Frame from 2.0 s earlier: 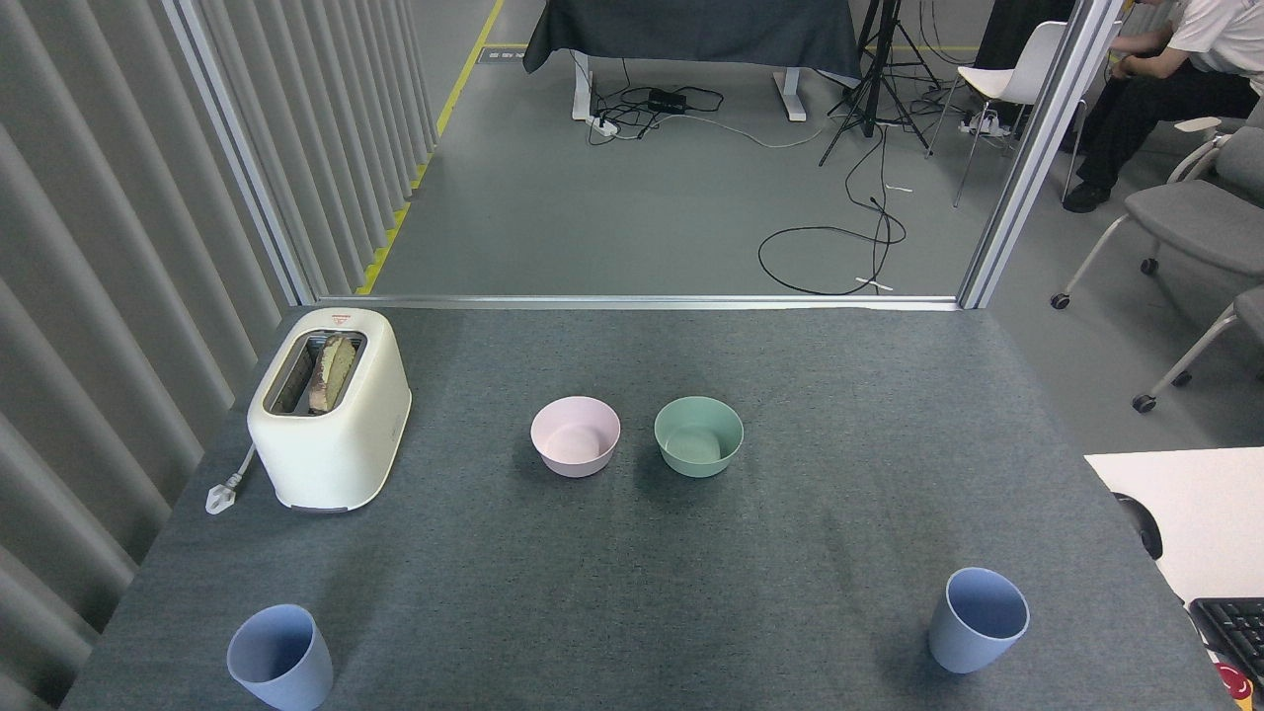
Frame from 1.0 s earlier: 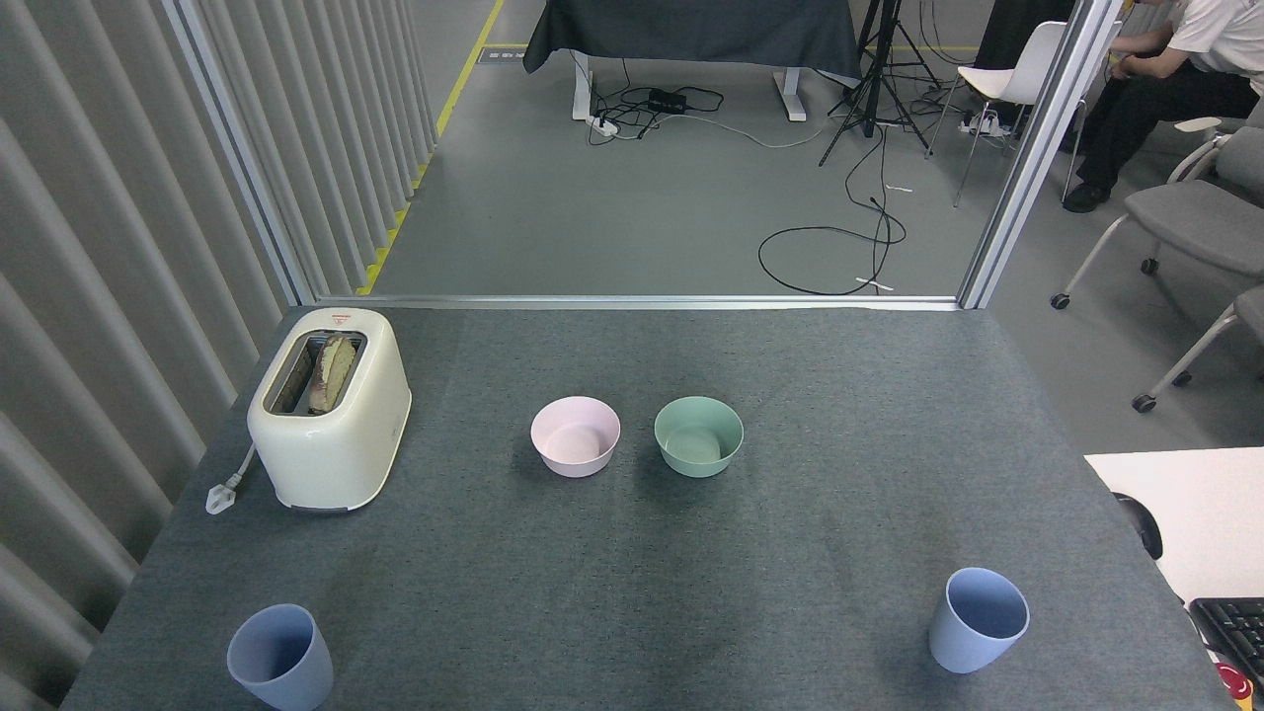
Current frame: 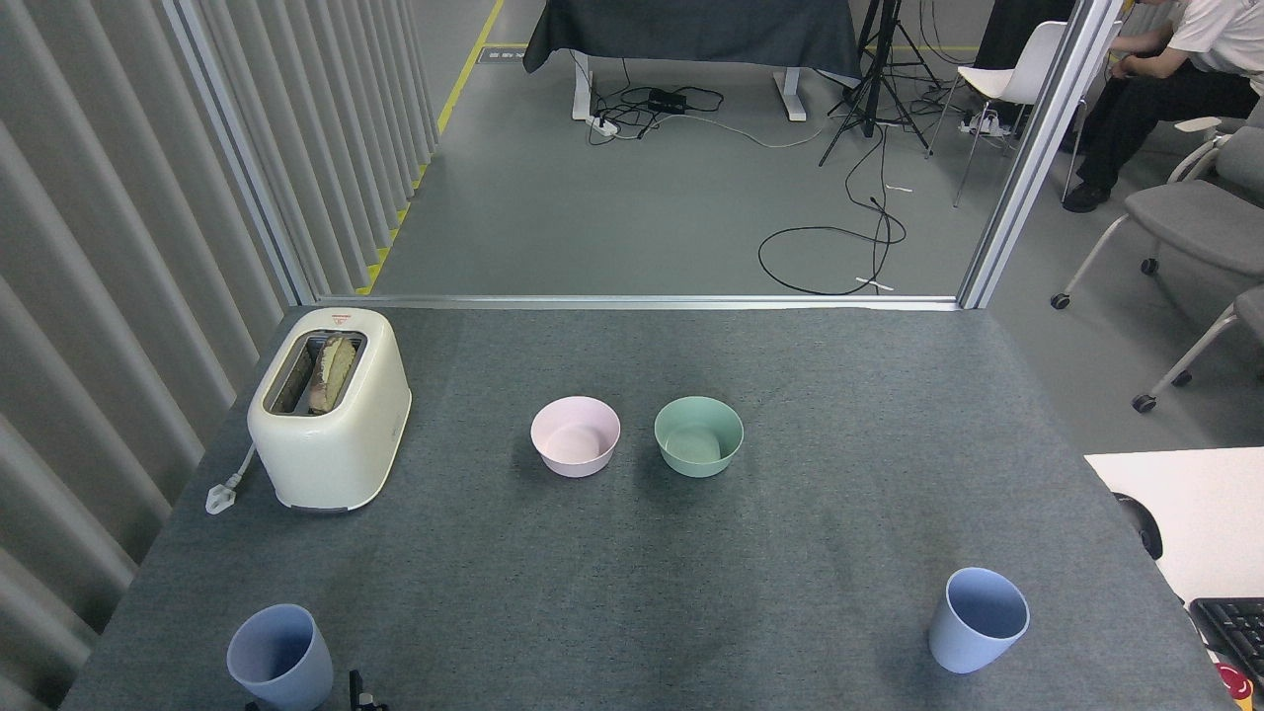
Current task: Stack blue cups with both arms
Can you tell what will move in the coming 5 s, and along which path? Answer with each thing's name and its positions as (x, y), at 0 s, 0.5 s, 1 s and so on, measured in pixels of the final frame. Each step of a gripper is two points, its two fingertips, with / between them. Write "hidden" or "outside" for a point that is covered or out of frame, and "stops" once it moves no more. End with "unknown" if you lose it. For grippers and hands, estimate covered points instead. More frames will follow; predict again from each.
blue plastic cup: (280, 658) (280, 658) (280, 658) (277, 654) (454, 624) (576, 599) (595, 612) (591, 619) stops
left gripper: (251, 703)/(354, 671) (237, 697)/(340, 662) (235, 682)/(338, 646) (241, 672)/(324, 636) (417, 638)/(499, 621) (537, 606)/(618, 604) (555, 616)/(636, 618) (552, 622)/(633, 625) (549, 622)/(632, 628) (547, 615)/(636, 633) (537, 656)/(628, 671)

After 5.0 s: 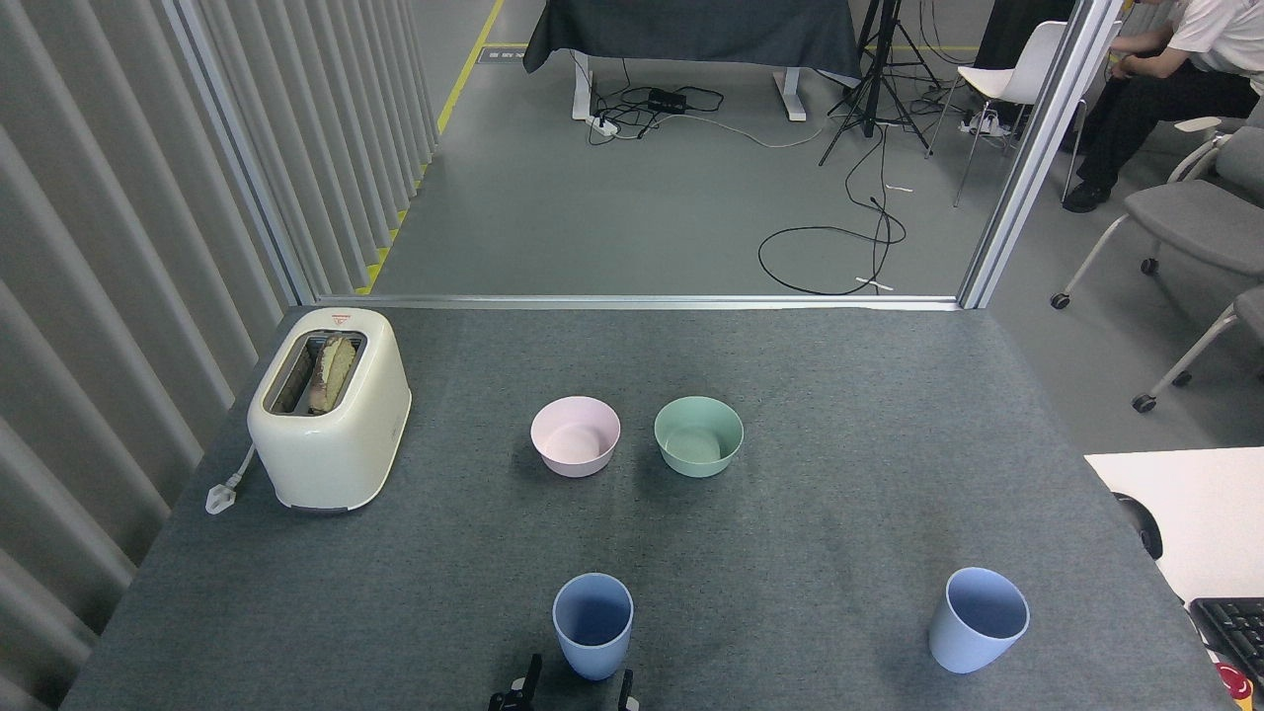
blue plastic cup: (978, 618) (978, 618) (978, 618) (978, 618) (977, 618) (976, 616) (978, 616) (968, 603) (762, 508) (608, 533) (591, 573)
right gripper: outside outside (920, 701)/(1019, 703) (918, 660)/(1013, 662) (918, 635)/(1011, 641) (919, 622)/(1010, 630) (922, 616)/(1007, 624) (917, 603)/(996, 611) (717, 514)/(798, 514) (565, 551)/(652, 536) (548, 595)/(634, 575)

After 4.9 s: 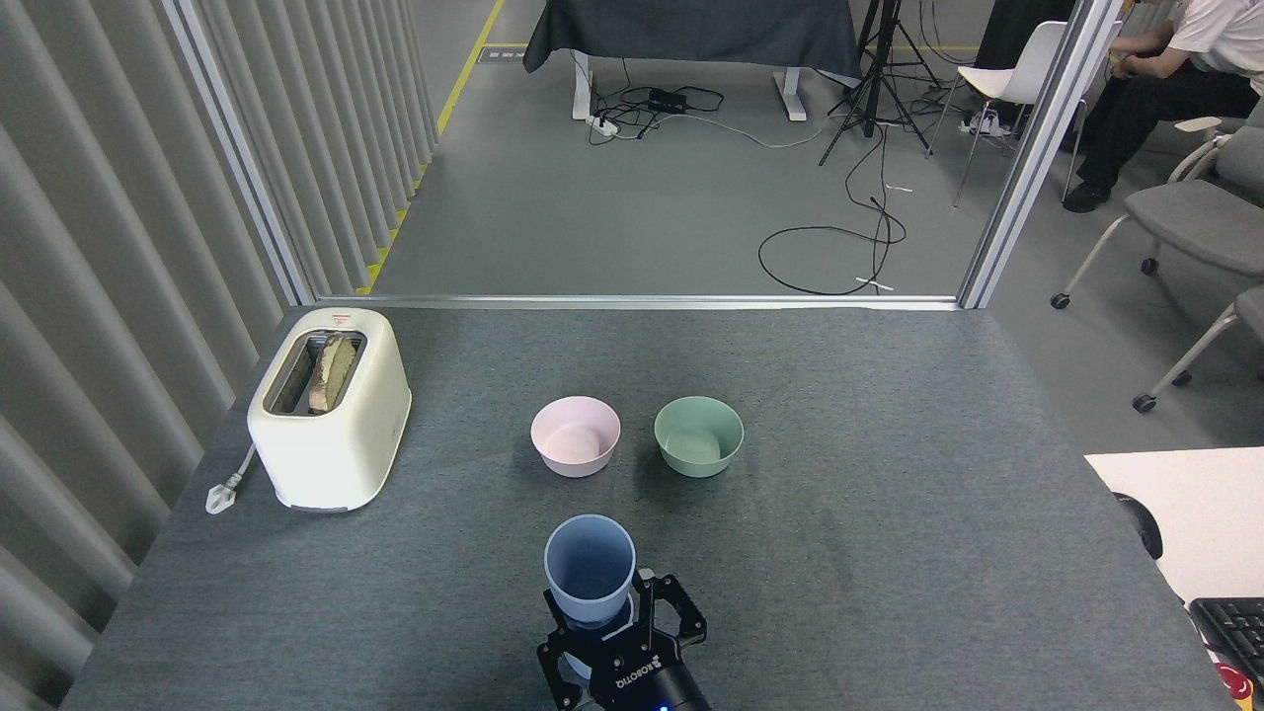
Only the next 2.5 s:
blue plastic cup: (591, 571) (592, 581) (590, 594) stops
right gripper: (547, 592)/(634, 573) (550, 602)/(635, 583) (544, 610)/(632, 573) (583, 563)/(677, 525) (738, 617)/(833, 597) outside

